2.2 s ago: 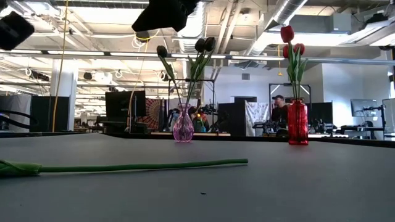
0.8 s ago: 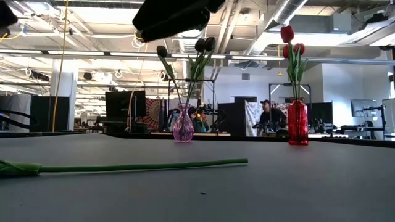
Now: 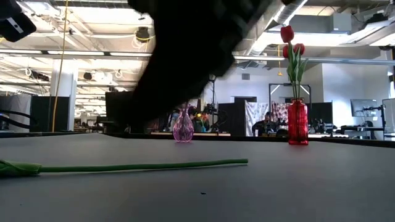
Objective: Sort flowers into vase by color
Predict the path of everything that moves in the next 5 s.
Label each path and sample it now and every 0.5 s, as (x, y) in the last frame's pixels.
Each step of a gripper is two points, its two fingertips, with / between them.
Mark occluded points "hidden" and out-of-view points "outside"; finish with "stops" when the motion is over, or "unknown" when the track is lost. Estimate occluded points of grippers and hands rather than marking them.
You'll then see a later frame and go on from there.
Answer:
red tulip with green stem: (68, 168) (70, 168) (65, 157) (79, 142) (84, 142) (86, 141) (86, 141) (86, 141) (93, 128) (108, 96) (107, 93)
robot's left gripper: outside outside outside (12, 2)/outside (13, 12)/outside (16, 11)/outside (16, 11)/outside (14, 11)/outside (12, 10)/outside (12, 10)/outside (37, 21)/(24, 5)
robot's right gripper: (117, 120)/(131, 126) (124, 178)/(132, 172) (108, 145)/(109, 145) (138, 85)/(138, 85) (147, 68)/(151, 72) (106, 109)/(127, 117) (140, 140)/(159, 144) (138, 126)/(158, 127) (123, 165)/(138, 163) (143, 110)/(143, 110) (154, 33)/(154, 33)

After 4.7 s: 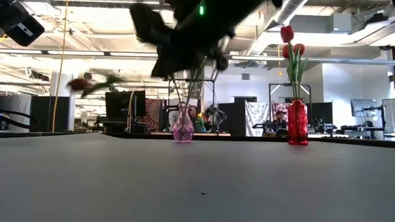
red tulip with green stem: (114, 83) (102, 101) (89, 119) (77, 137) (78, 137) (79, 137) (95, 130) (115, 127) (111, 137) stops
robot's left gripper: (13, 10)/outside (48, 13)/outside outside outside outside outside outside outside (57, 12)/outside (58, 14)/outside (52, 11)/outside
robot's right gripper: (152, 78)/(152, 78) outside (134, 37)/(136, 38) (97, 90)/(101, 92) (85, 133)/(102, 135) (97, 154)/(108, 154) (114, 134)/(114, 134) (136, 97)/(136, 97) (134, 74)/(137, 76) (115, 112)/(121, 115) (113, 132)/(119, 133)

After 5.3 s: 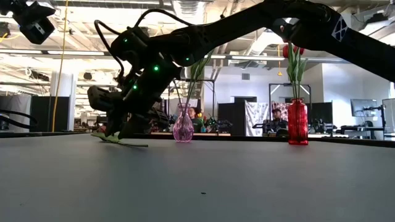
red tulip with green stem: (114, 138) (109, 138) (118, 116) (133, 96) (126, 67) (107, 26) (95, 1) stops
robot's left gripper: (53, 11)/outside (52, 10)/outside (47, 8)/outside (47, 9)/outside (56, 15)/(45, 1) outside outside outside outside outside outside
robot's right gripper: (106, 133)/(118, 136) (103, 147)/(115, 149) (115, 121)/(116, 121) (141, 88)/(141, 88) (137, 72)/(137, 72) outside outside outside outside outside outside

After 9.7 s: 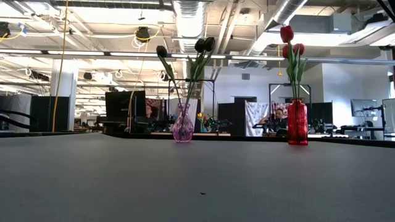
robot's left gripper: outside outside outside outside outside outside outside (41, 17)/(41, 17) (42, 42)/(42, 42) stops
robot's right gripper: outside outside outside (213, 40)/(213, 41) (237, 43)/(237, 43) (256, 62)/(256, 63) (258, 60)/(258, 60) (258, 61)/(258, 62) (259, 62)/(259, 63) (259, 62)/(259, 63) (257, 58)/(257, 59)

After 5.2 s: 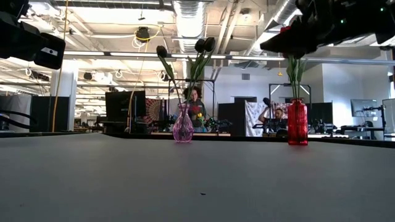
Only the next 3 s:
robot's left gripper: (41, 43)/(41, 43) (41, 43)/(41, 43) (41, 43)/(41, 43) (40, 48)/(40, 48) (40, 53)/(40, 53) stops
robot's right gripper: (258, 47)/(258, 48) (280, 59)/(279, 59) (291, 74)/(291, 75) (298, 98)/(297, 99) (302, 108)/(301, 109) stops

